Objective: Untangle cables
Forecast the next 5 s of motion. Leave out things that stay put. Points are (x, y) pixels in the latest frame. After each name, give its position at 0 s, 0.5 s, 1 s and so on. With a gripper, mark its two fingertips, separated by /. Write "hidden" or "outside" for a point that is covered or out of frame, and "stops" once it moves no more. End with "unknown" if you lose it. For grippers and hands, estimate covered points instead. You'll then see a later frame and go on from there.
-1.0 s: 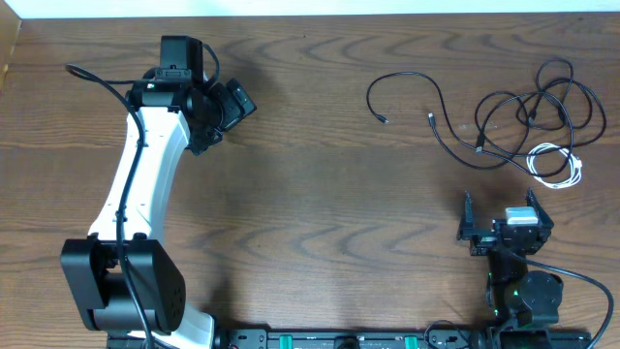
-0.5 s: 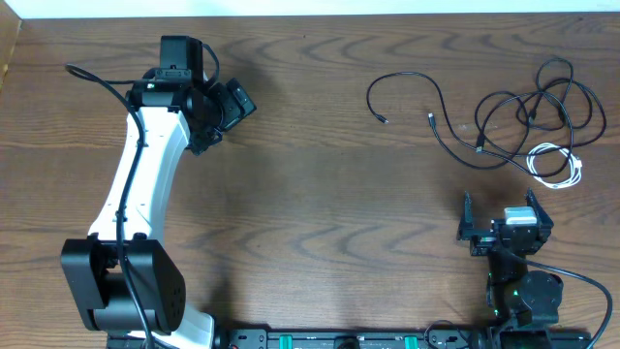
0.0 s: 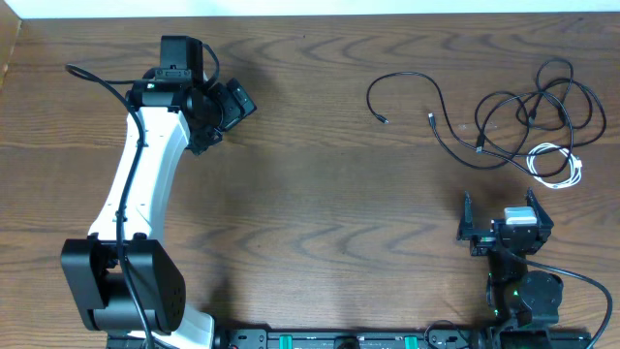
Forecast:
robot's left gripper: (213, 134)/(249, 106) (213, 134)/(249, 106) (207, 133)/(244, 106) (181, 101)/(232, 89) (209, 96)/(255, 92) (220, 164)/(262, 161) (219, 199)/(260, 197) (214, 214)/(255, 212) (194, 200)/(241, 198) (190, 196)/(239, 197) (190, 196)/(239, 197)

